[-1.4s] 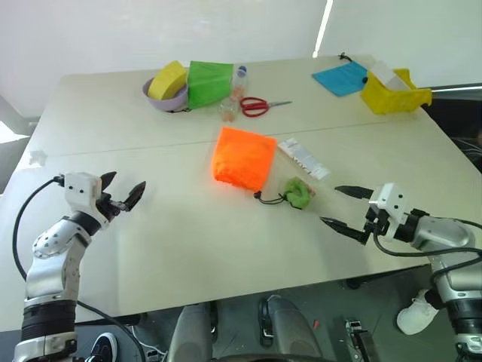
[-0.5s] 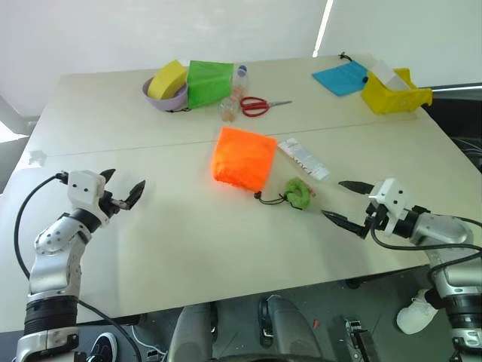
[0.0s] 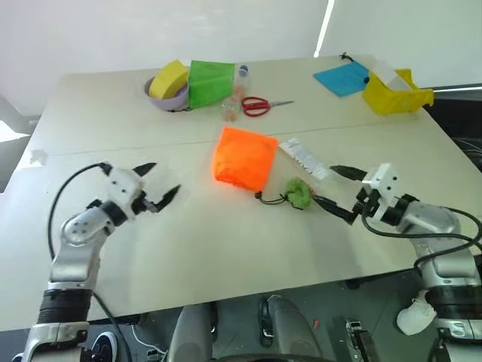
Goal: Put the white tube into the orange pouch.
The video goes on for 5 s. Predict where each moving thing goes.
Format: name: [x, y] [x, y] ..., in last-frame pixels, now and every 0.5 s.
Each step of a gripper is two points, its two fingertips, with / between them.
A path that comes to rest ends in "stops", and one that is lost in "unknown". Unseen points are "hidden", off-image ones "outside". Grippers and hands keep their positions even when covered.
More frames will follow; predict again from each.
orange drawstring pouch: [244, 158] [244, 158] [244, 158] [245, 158] [239, 161] [237, 167] [232, 177] [230, 180] stops
left gripper: [157, 163]/[181, 185] [180, 155]/[198, 181] [203, 148]/[216, 178] [224, 155]/[225, 167] [216, 175]/[216, 180] [218, 188]/[221, 192] [226, 203]/[232, 207] [227, 203]/[232, 207] [226, 200]/[229, 204] stops
right gripper: [329, 167]/[311, 196] [324, 167]/[305, 195] [318, 166]/[299, 194] [316, 166]/[296, 194] [316, 164]/[296, 193] [316, 164]/[296, 192] [316, 165]/[296, 193] [322, 162]/[300, 186] [329, 155]/[305, 174] [325, 162]/[306, 177] [322, 165]/[307, 174]

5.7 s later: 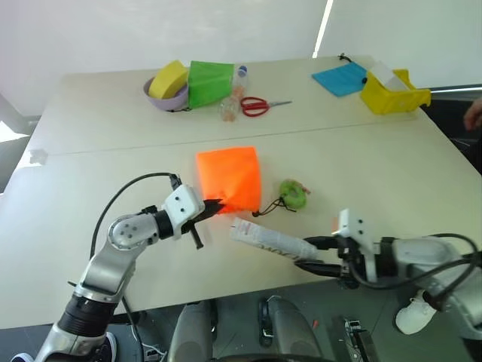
orange drawstring pouch: [229, 181] [230, 179] [230, 179] [228, 177] [225, 177] [221, 177] [220, 178] [221, 179] [223, 180] [221, 186] [219, 182]
white tube: [273, 241] [259, 219] [249, 219] [239, 207] hidden hidden hidden hidden hidden hidden hidden
left gripper: [222, 199]/[225, 204] [221, 201]/[225, 205] [222, 203]/[227, 207] [224, 201]/[230, 204] [224, 201]/[229, 205] [225, 202]/[230, 207] [224, 205]/[229, 209] [223, 209]/[228, 213] [221, 213]/[226, 216] [218, 224]/[224, 228] [207, 208]/[211, 213]
right gripper: [303, 240]/[294, 262] [284, 222]/[270, 239] [268, 221]/[254, 237] [253, 203]/[241, 220] [246, 200]/[234, 215] [239, 197]/[229, 208] [241, 199]/[230, 211] [252, 208]/[240, 227] [264, 216]/[251, 242] [294, 183]/[276, 210] [292, 180]/[275, 207]

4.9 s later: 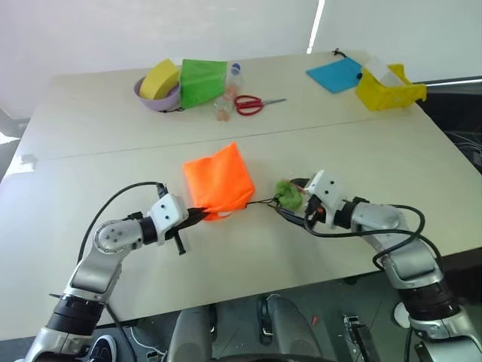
orange drawstring pouch: [219, 182] [220, 182] [222, 183] [223, 184] [229, 187] stops
green plush ring: [288, 195] [288, 195] [299, 203] [317, 221] [326, 214] [328, 211] [327, 208] [322, 207] stops
left gripper: [206, 208]/[210, 213] [208, 209]/[213, 213] [209, 211]/[213, 215] [210, 213]/[214, 217] [213, 216]/[216, 227] [226, 203]/[235, 227] [266, 195]/[269, 221] [278, 203]/[273, 227] [278, 207]/[273, 230] [277, 208]/[273, 231] [277, 214]/[275, 224]
right gripper: [290, 181]/[274, 209] [299, 177]/[279, 198] [304, 189]/[294, 201] [321, 211]/[313, 218] [330, 204]/[324, 210] [332, 201]/[326, 207] [332, 198]/[325, 204] [328, 196]/[320, 202] stops

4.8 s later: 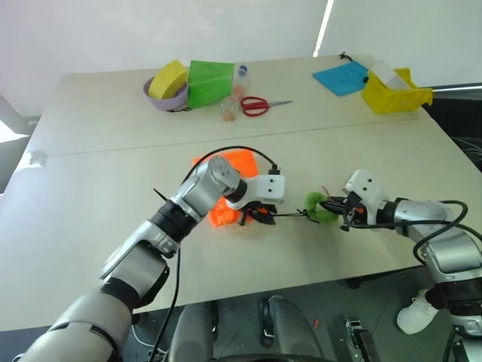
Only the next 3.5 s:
green plush ring: [321, 207] [321, 207] [324, 205] [330, 200] [334, 195] [331, 198] [311, 194] [304, 190]
left gripper: [277, 214]/[276, 224] [276, 215]/[275, 223] [271, 214]/[270, 222] [254, 213]/[253, 221] [239, 213]/[238, 221] [244, 204]/[240, 230] [237, 154]/[245, 187] [171, 164]/[191, 186]
right gripper: [326, 197]/[319, 203] [326, 197]/[319, 203] [328, 195]/[321, 201] [336, 190]/[330, 196] [341, 186]/[335, 192] [341, 181]/[330, 195] [336, 168]/[319, 193] [333, 181]/[317, 210]

